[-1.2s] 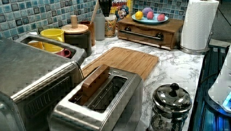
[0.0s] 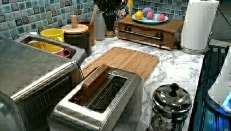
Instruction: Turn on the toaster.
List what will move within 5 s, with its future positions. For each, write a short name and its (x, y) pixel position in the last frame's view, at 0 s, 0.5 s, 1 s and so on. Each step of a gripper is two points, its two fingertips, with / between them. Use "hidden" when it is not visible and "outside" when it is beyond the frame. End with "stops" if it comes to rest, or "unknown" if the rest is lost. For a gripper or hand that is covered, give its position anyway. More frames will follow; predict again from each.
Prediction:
brown toy bread slice: (95, 85) (95, 85) (95, 85) (95, 85) (95, 85) (95, 85) (95, 86) (94, 91) (94, 96) (93, 96) (92, 97)
black robot gripper: (110, 31)/(110, 30) (112, 40)/(112, 38) (125, 43)/(126, 42) (126, 51)/(127, 49) (128, 58)/(128, 55) (128, 65)/(129, 62) (126, 71)/(127, 69) (124, 78)/(125, 76) (123, 83)/(124, 81) (123, 85)/(124, 83) (123, 87)/(124, 84)

